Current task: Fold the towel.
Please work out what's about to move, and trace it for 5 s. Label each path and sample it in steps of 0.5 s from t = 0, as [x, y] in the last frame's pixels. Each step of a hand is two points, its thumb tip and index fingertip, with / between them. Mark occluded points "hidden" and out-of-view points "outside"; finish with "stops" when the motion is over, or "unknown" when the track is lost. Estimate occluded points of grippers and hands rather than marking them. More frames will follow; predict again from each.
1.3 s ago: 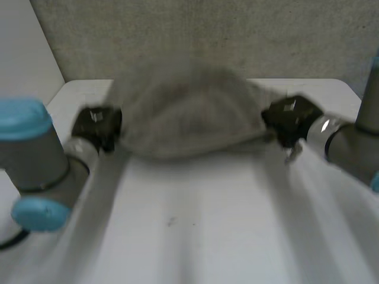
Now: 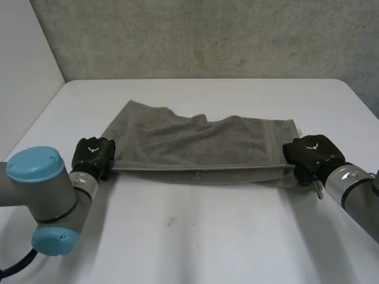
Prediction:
gray towel: [202, 147] [204, 152] [201, 150] [206, 171] [210, 170] [220, 170] [231, 172] [243, 175] [235, 171] [224, 174] [218, 180]
left hand: [110, 167]/[112, 159] [98, 168]/[100, 159] [86, 173]/[89, 163] [91, 184]/[96, 172] [114, 151]/[119, 142] [112, 148]/[116, 126] [103, 155]/[107, 115] [94, 162]/[97, 105] [106, 125]/[107, 56] [116, 108]/[115, 35] [120, 112]/[120, 40]
right hand: [295, 170]/[287, 159] [295, 175]/[287, 165] [318, 170]/[311, 160] [341, 168]/[329, 157] [311, 141]/[301, 129] outside outside outside [195, 160]/[185, 150] [206, 168]/[194, 150] [233, 182]/[218, 154]

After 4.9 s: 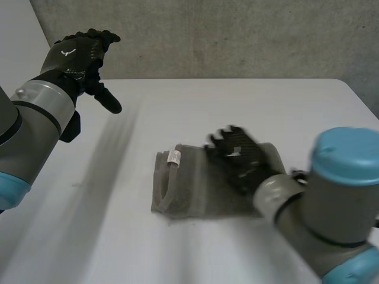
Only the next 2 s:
gray towel: [218, 180] [219, 180] [207, 181] [189, 182] [191, 182]
left hand: [119, 111]/[119, 39] [124, 116]/[126, 46] [122, 111]/[123, 40] [128, 118]/[130, 49] [140, 136]/[146, 73]
right hand: [221, 179]/[205, 149] [282, 196]/[270, 176] [228, 197]/[214, 180] [172, 193]/[155, 163] [215, 175]/[194, 118]

